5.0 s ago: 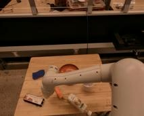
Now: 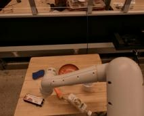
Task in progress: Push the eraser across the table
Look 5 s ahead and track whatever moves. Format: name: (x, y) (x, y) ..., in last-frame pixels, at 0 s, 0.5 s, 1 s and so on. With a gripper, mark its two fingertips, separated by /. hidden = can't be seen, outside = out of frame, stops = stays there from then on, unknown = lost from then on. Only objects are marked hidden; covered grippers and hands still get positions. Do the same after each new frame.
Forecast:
black eraser with white label: (34, 100) (34, 100) (34, 100) (34, 100) (34, 100) (33, 100) (33, 100) (32, 100) (32, 99) stops
robot's right gripper: (44, 97)/(41, 95) (46, 99)/(39, 93) (45, 96)/(43, 95) (45, 97)/(44, 97) (44, 100)/(43, 99) (43, 102)/(43, 101) (41, 103)/(41, 103) (40, 103)/(39, 103) (39, 103)/(37, 102) (41, 98)/(40, 98) (43, 96)/(42, 95)

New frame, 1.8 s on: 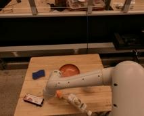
black eraser with white label: (34, 100) (33, 100) (33, 100) (32, 100) (32, 99) (31, 99) stops
robot's right gripper: (45, 98)/(44, 98) (44, 101)/(43, 100) (42, 103)/(41, 102) (40, 103)/(40, 103) (39, 104)/(37, 103) (41, 99)/(40, 99) (42, 97)/(41, 97) (43, 95)/(42, 95) (44, 94)/(43, 94) (45, 95)/(43, 93) (44, 94)/(43, 93)

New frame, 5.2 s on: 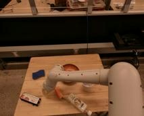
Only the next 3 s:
black eraser with white label: (31, 99) (31, 99) (31, 99) (30, 100) (29, 100) (28, 102) (25, 105)
robot's right gripper: (44, 94)/(43, 93) (41, 93)/(41, 93) (38, 94)/(37, 93) (35, 93)/(34, 93) (33, 95)/(32, 95) (30, 98)/(29, 97) (27, 101)/(26, 100)

